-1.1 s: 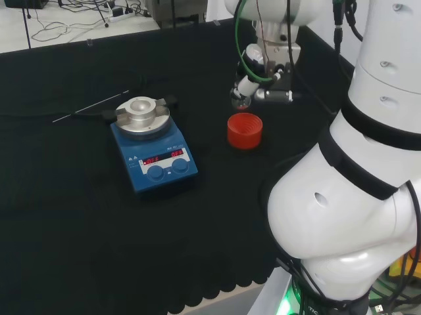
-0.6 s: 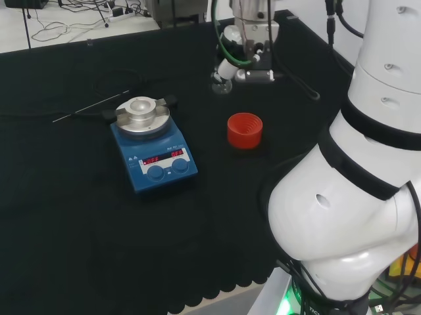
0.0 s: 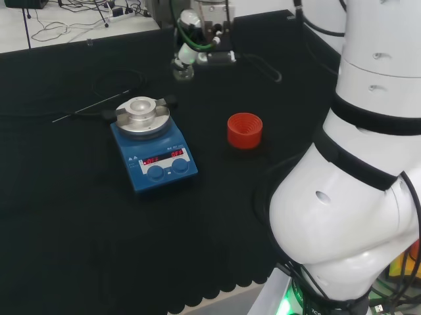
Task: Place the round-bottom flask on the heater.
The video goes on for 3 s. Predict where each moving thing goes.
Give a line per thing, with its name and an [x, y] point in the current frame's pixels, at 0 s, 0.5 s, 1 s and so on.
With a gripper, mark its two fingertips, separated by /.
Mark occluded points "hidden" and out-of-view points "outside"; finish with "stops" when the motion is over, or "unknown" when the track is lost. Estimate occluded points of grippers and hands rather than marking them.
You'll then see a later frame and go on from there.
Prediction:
round-bottom glass flask: [184, 70] [168, 79] [153, 88] [141, 95] [140, 97] stops
robot gripper: [175, 62]/[186, 67] [160, 70]/[171, 75] [145, 78]/[157, 83] [133, 85]/[145, 89] [132, 85]/[144, 90] stops

